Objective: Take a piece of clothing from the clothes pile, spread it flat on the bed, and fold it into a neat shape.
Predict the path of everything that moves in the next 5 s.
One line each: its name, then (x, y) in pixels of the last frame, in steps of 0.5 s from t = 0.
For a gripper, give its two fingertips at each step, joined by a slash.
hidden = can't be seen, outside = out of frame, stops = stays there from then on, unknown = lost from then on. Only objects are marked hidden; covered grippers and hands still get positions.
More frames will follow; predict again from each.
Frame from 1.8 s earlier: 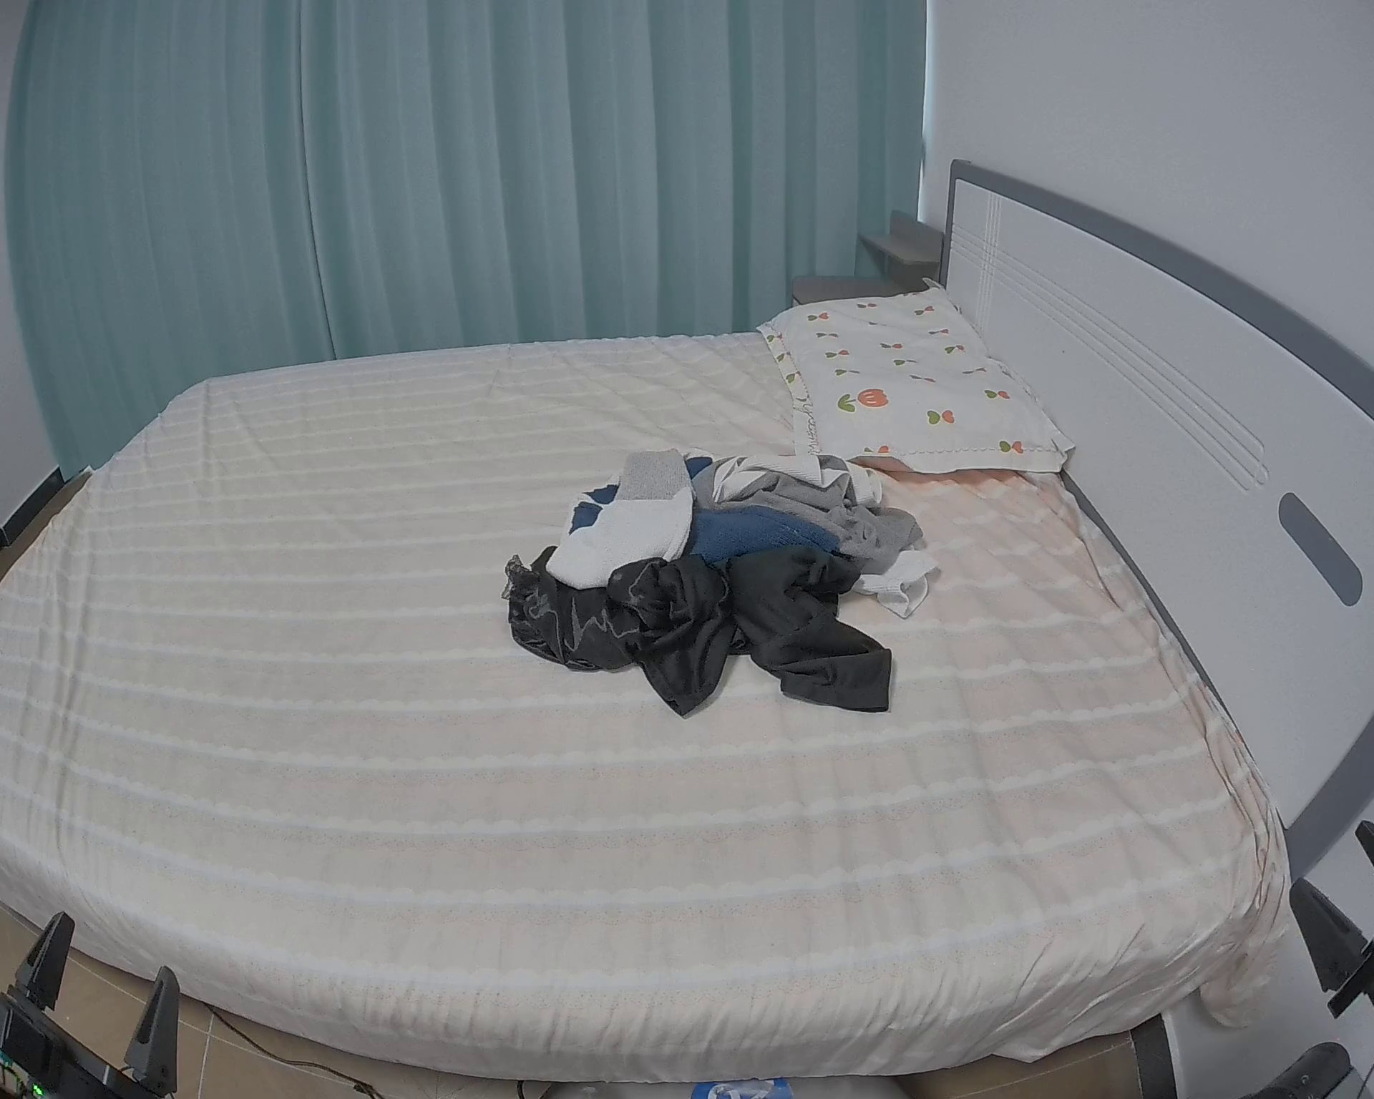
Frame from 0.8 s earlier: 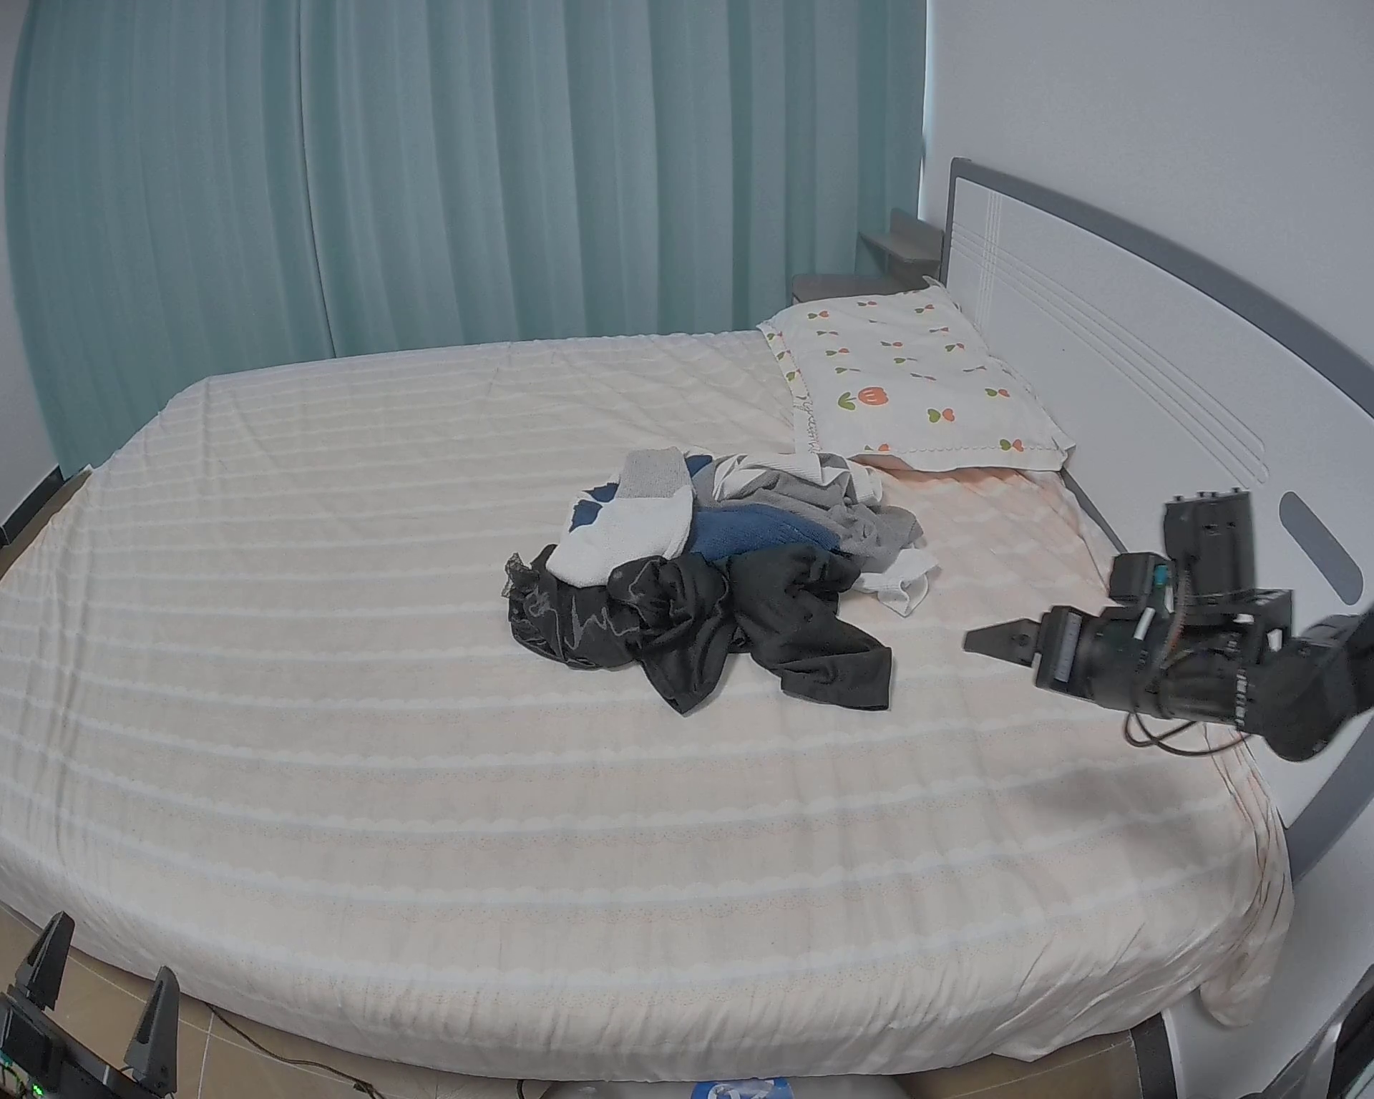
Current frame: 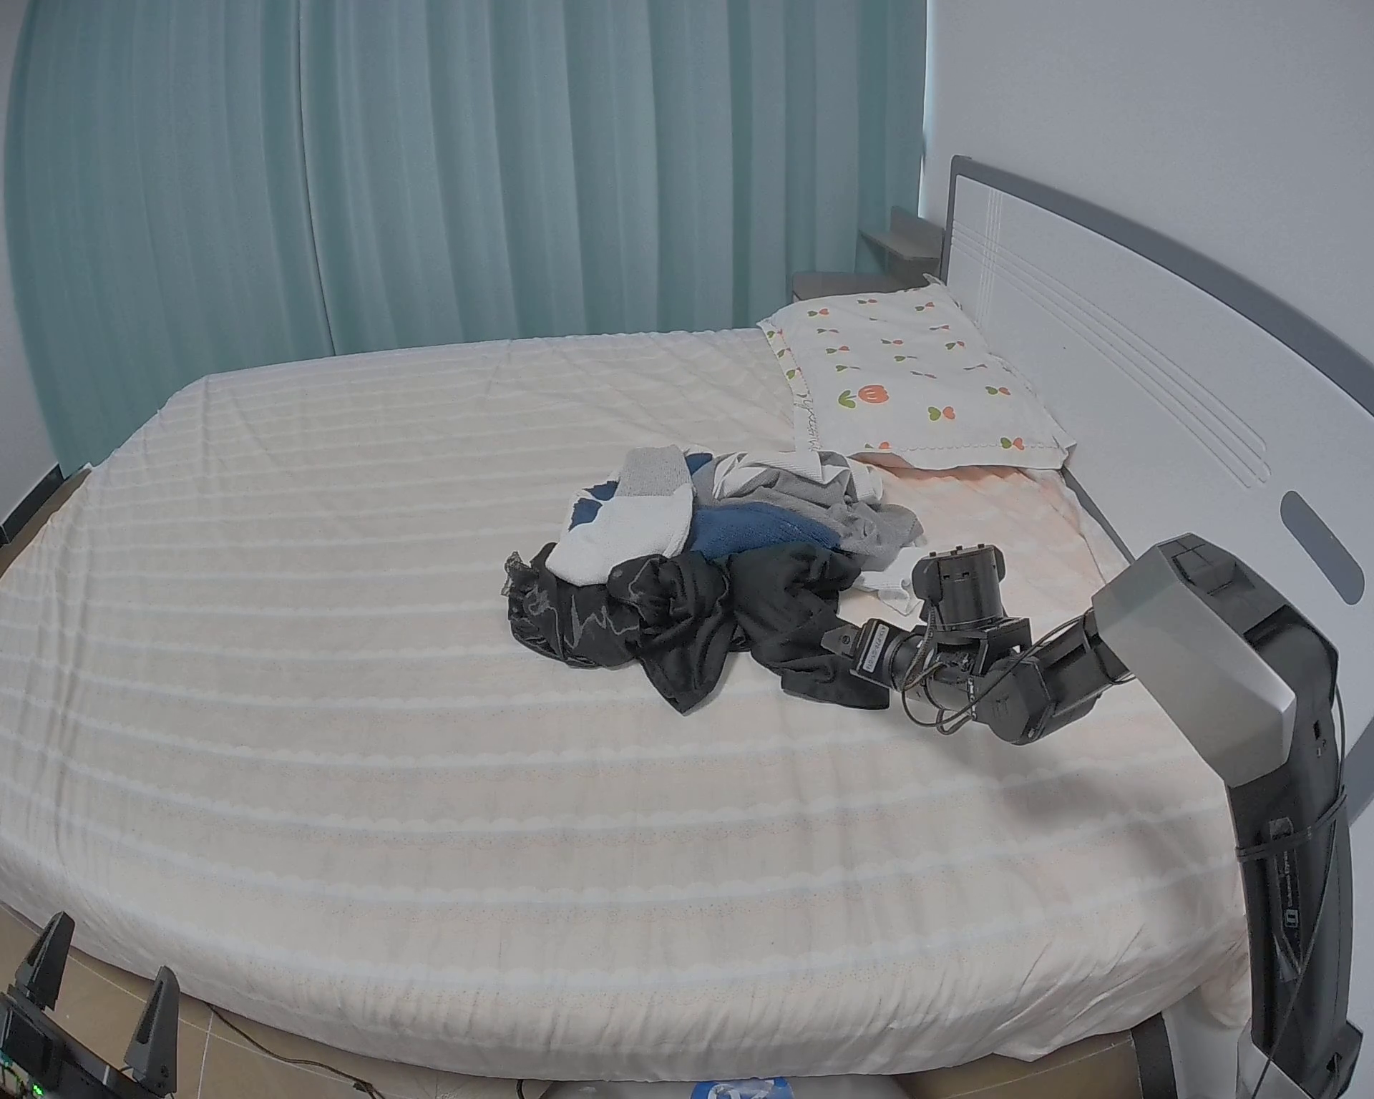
black T-shirt: (762, 625) (762, 625) (762, 625) (769, 635) (799, 682) (822, 715) (836, 731) (847, 739) (852, 741) (848, 737) (831, 723)
robot's left gripper: (69, 917)/(167, 971) (69, 917)/(167, 971) (69, 917)/(167, 971) (69, 917)/(167, 971) (4, 827)/(81, 876) (152, 726)/(245, 744) (407, 702)/(519, 684) (616, 688)/(711, 652) (670, 699)/(751, 658) (673, 689)/(677, 686) (634, 677)/(639, 674)
robot's right gripper: (833, 632)/(907, 664) (825, 629)/(897, 660) (851, 657)/(855, 659) (862, 708)/(866, 710) (899, 757)/(903, 759) (927, 799)/(931, 801) (963, 823)/(966, 825) (995, 829)/(998, 831) (1007, 826)/(1010, 828) (1013, 818)/(1015, 820) (1043, 693)/(1045, 696)

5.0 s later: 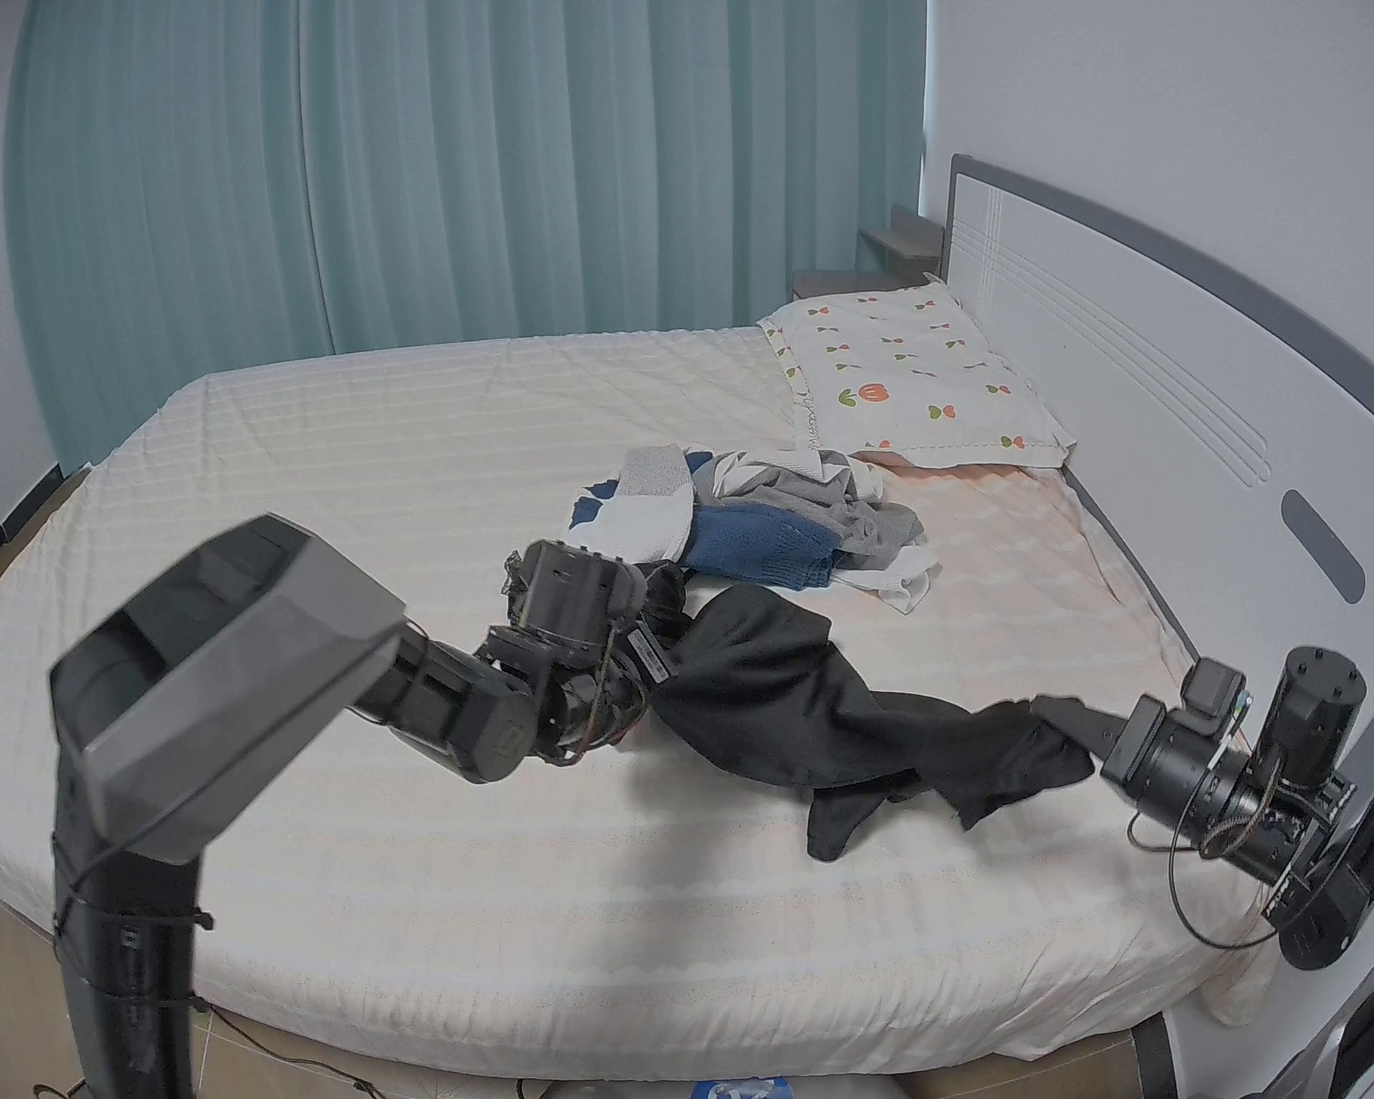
black T-shirt: (831, 723) (823, 725) (812, 744) (814, 747) (813, 747) (811, 747) (811, 746) (819, 725) (812, 711) (781, 757) (765, 774)
robot's left gripper: (634, 677)/(639, 674) (589, 694)/(594, 690) (596, 812)/(677, 766) (606, 832)/(702, 792) (588, 848)/(689, 831) (552, 819)/(654, 849) (588, 811)/(636, 827) (603, 743)/(610, 742) (570, 539)/(576, 534) (580, 722)/(586, 717) (586, 780)/(592, 776)
robot's right gripper: (1043, 693)/(1045, 696) (1090, 539)/(1092, 542) (1069, 594)/(1072, 597) (1082, 602)/(1085, 606) (1081, 613)/(1083, 616) (1076, 616)/(1078, 619) (1068, 618)/(1071, 621) (1031, 582)/(1034, 585) (1009, 397)/(1011, 402) (931, 616)/(933, 620) (928, 677)/(930, 681)

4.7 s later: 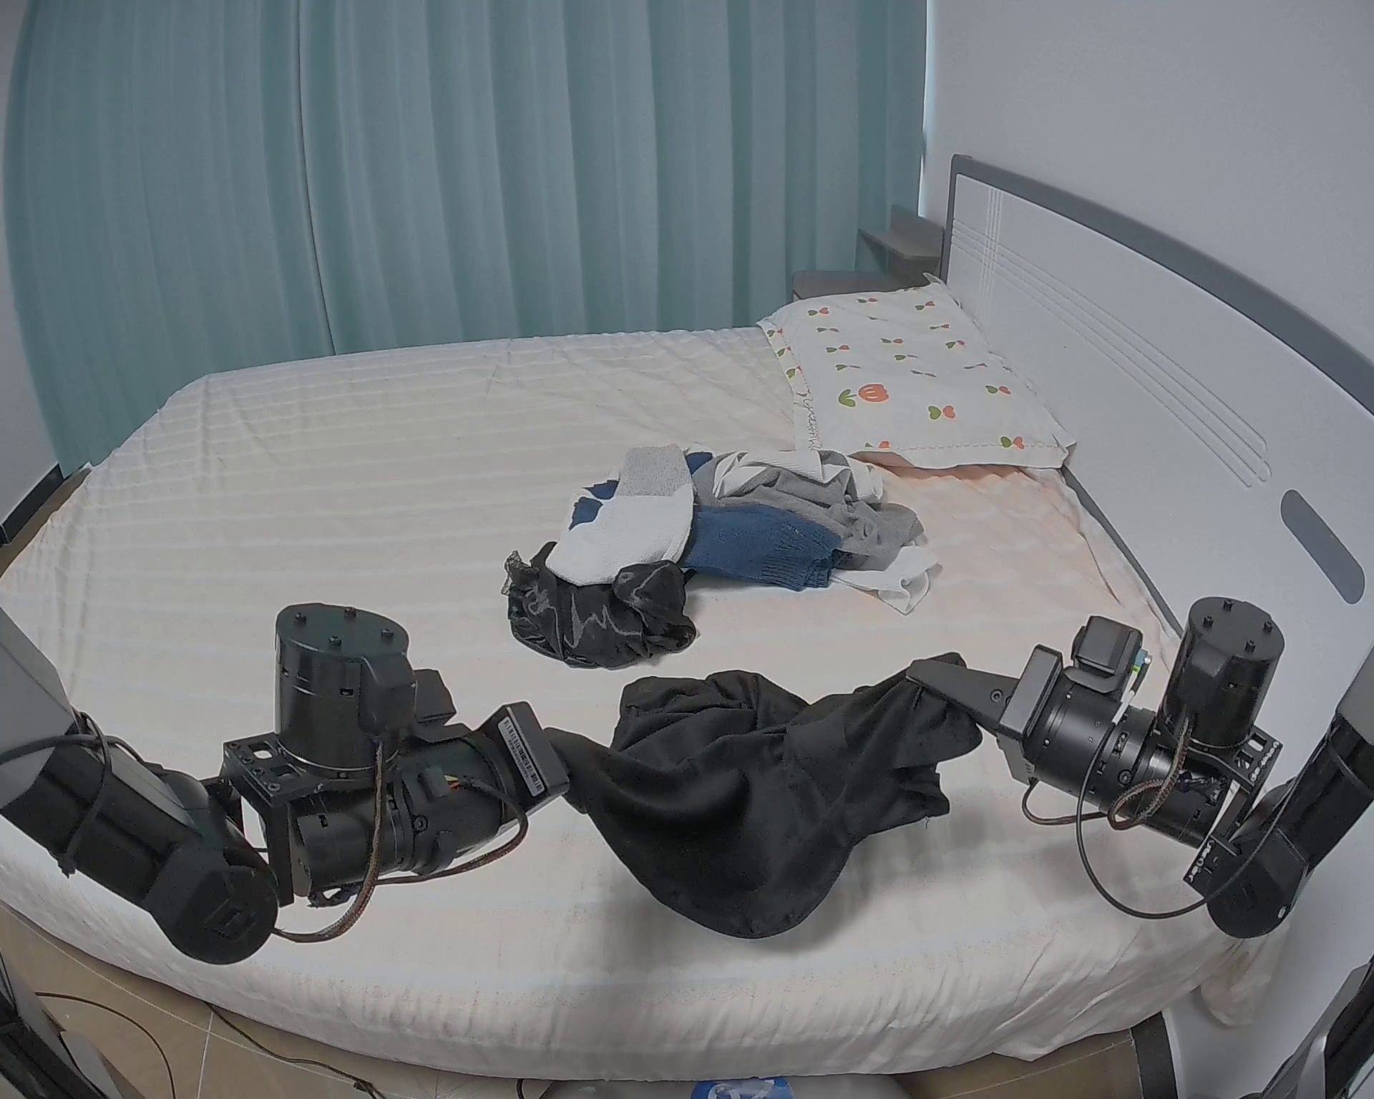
black T-shirt: (766, 788) (764, 764) (760, 759) (756, 754) (749, 748) (742, 734) (741, 730) (741, 730) (751, 752) (775, 756) (786, 693)
robot's left gripper: (589, 755)/(595, 750) (583, 790)/(588, 786) (566, 748)/(571, 743) (542, 714)/(547, 708) (514, 684)/(518, 678) (482, 644)/(486, 637) (474, 642)/(478, 635) (473, 643)/(476, 636) (477, 669)/(481, 662) (497, 736)/(502, 731) (405, 505)/(409, 495)
robot's right gripper: (919, 658)/(921, 662) (934, 674)/(936, 678) (934, 666)/(937, 670) (923, 620)/(925, 625) (888, 582)/(892, 586) (882, 556)/(885, 559) (872, 547)/(876, 551) (872, 534)/(876, 537) (893, 567)/(896, 570) (968, 561)/(970, 565) (1175, 267)/(1174, 275)

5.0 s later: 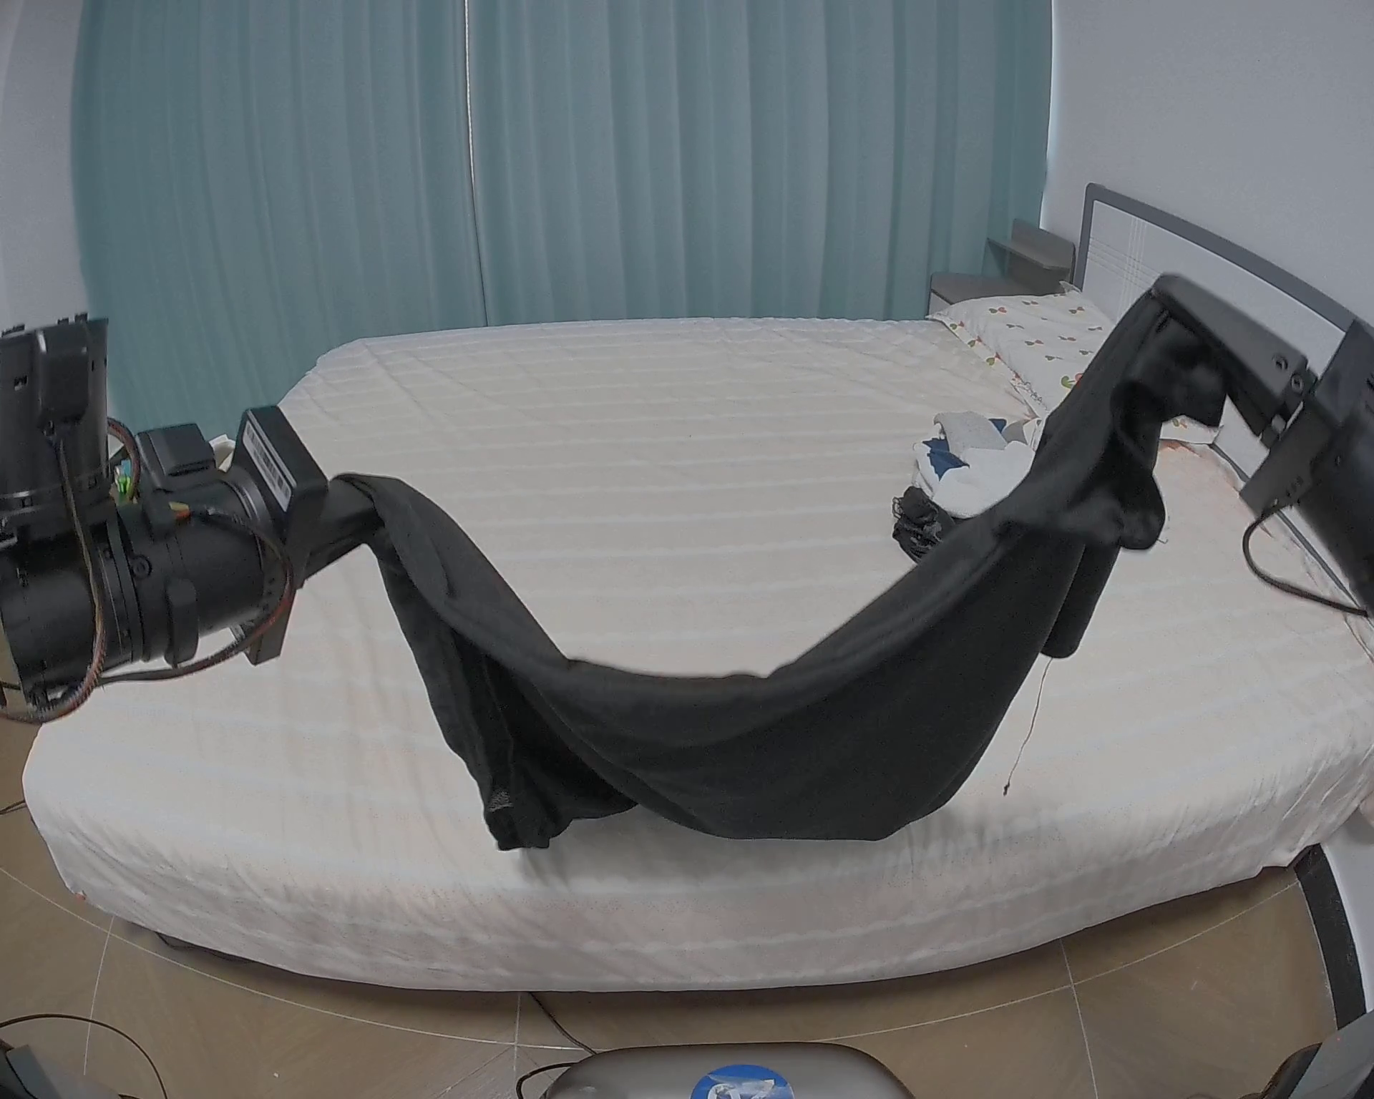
black T-shirt: (786, 693) (754, 704) (721, 715) (702, 746) (696, 775) (698, 781) (700, 787) (700, 768) (700, 750) stops
robot's left gripper: (405, 505)/(409, 495) (444, 499)/(448, 490) (469, 507)/(471, 500) (494, 557)/(497, 550) (472, 612)/(509, 525) (434, 625)/(469, 540) (429, 677)/(471, 593) (433, 786)/(485, 704) (442, 839)/(503, 767) (432, 852)/(502, 791) (459, 838)/(463, 835)
robot's right gripper: (1175, 267)/(1174, 275) (1012, 296)/(1014, 302) (940, 346)/(944, 350) (905, 418)/(909, 421) (869, 476)/(932, 518) (951, 513)/(1010, 557) (963, 612)/(1020, 655) (955, 732)/(1009, 779) (946, 766)/(1000, 812) (944, 780)/(999, 824) (942, 788)/(998, 832)

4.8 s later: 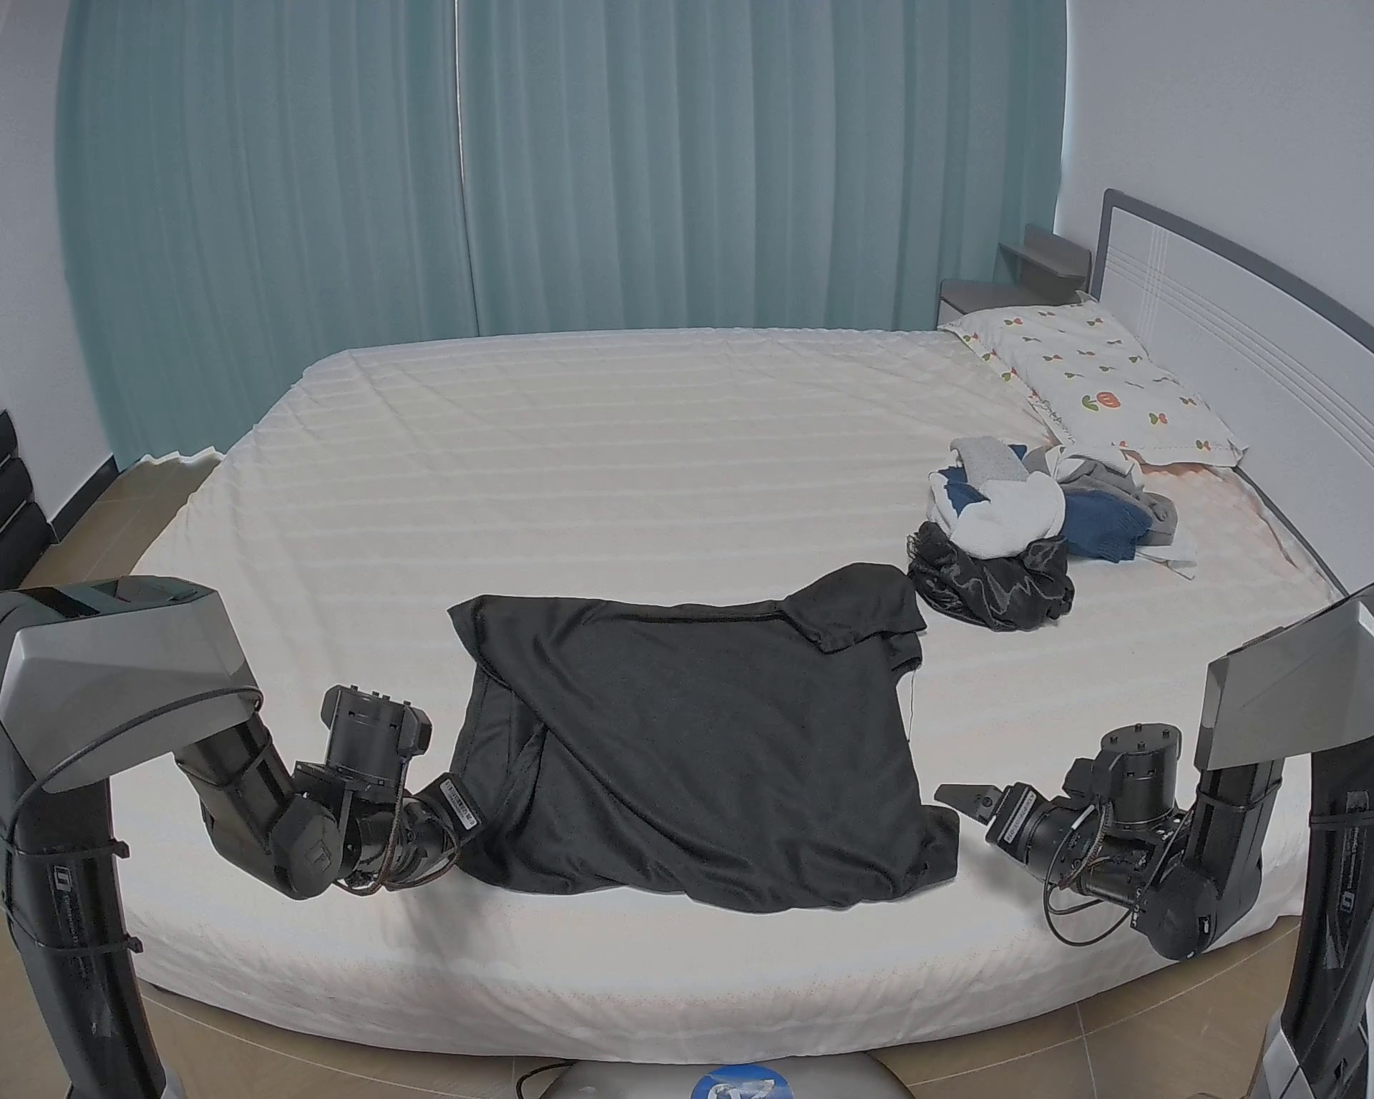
black T-shirt: (702, 745) (693, 748) (691, 757) (691, 767) (689, 774) stops
robot's left gripper: (454, 839)/(484, 817) (425, 883)/(430, 881) (407, 883)/(412, 881) (390, 919)/(395, 918) (373, 941)/(378, 940) (331, 935)/(426, 924) (342, 915)/(442, 894) (340, 905)/(436, 878) (338, 903)/(432, 874) (339, 897)/(432, 865) (354, 873)/(438, 827)
robot's right gripper: (943, 784)/(998, 828) (936, 800)/(991, 842) (964, 850)/(968, 852) (1044, 862)/(1048, 863) (1093, 904)/(1098, 904) (1036, 857)/(1080, 869) (961, 877)/(1026, 887) (999, 926)/(1002, 926) (990, 932)/(1052, 930) (971, 920)/(1002, 923) (1026, 947)/(1031, 946)

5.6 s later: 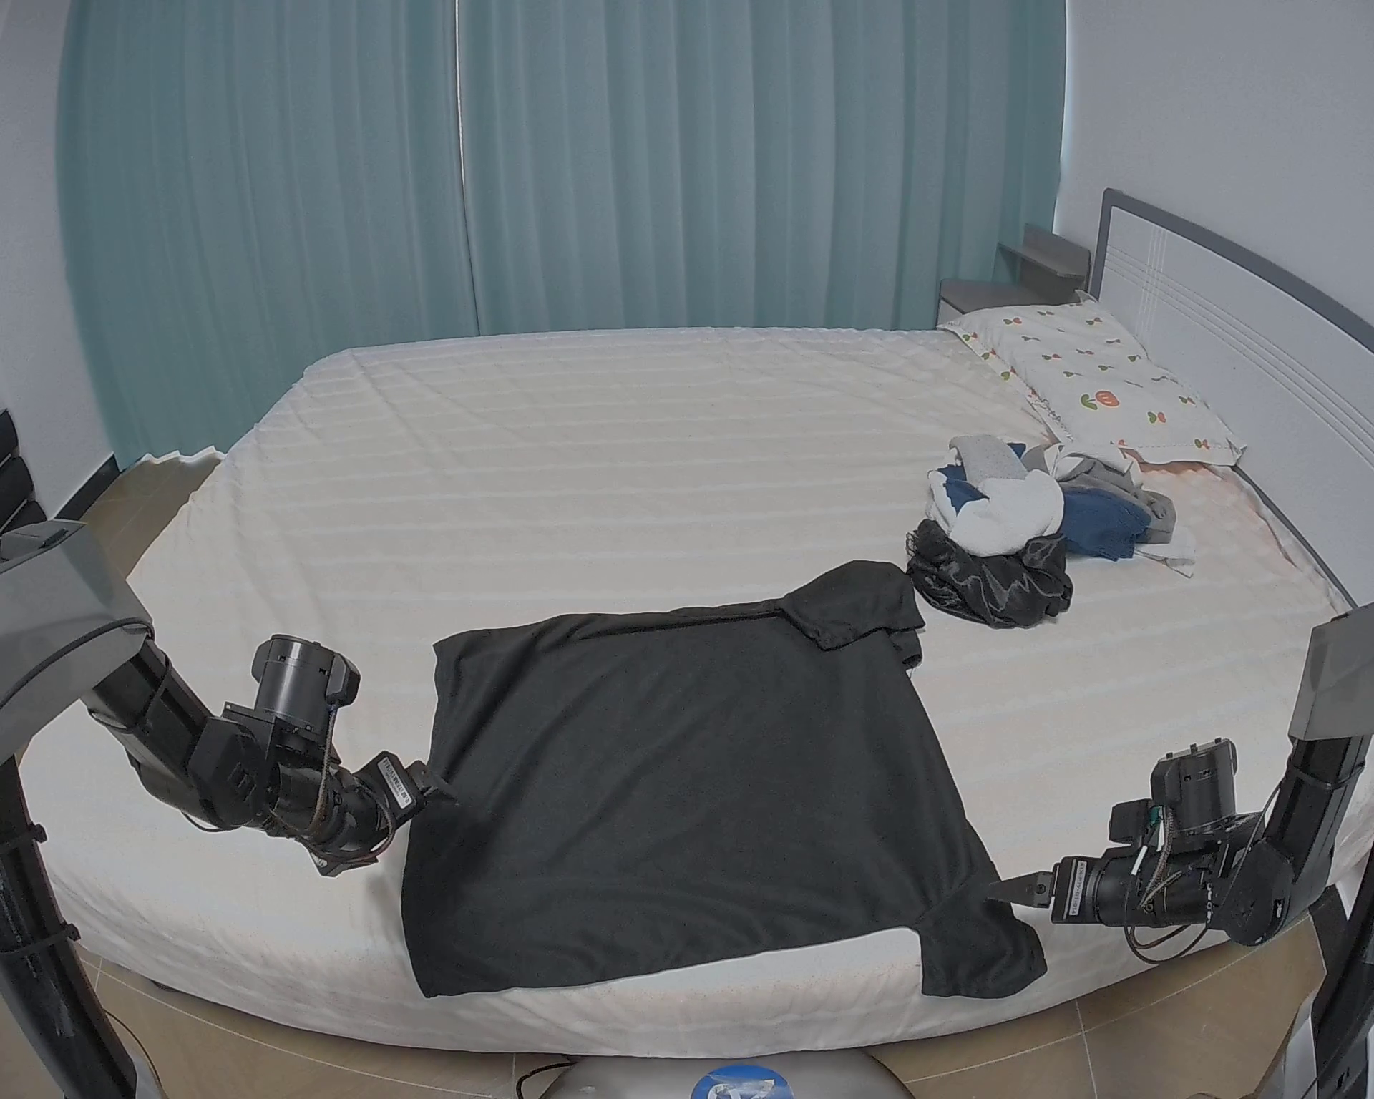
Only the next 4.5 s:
black T-shirt: (693, 783) (693, 749) (693, 763) (693, 804) (693, 815) (686, 815) (671, 814) (641, 817) (623, 819) (614, 820)
robot's left gripper: (378, 856)/(455, 798) (409, 798)/(474, 736) (409, 791)/(470, 727) (409, 799)/(472, 739) (409, 814)/(485, 779) (429, 803)/(434, 801) (364, 785)/(368, 783) (315, 782)/(320, 780) (279, 777)/(284, 775) (269, 777)/(274, 776)
robot's right gripper: (994, 882)/(1065, 888) (989, 871)/(1059, 878) (987, 833)/(1053, 851) (985, 837)/(1051, 855) (981, 843)/(1048, 859) (979, 842)/(1046, 858) (980, 840)/(1046, 858) (966, 804)/(1026, 836) (899, 765)/(958, 807) (848, 748)/(912, 789)

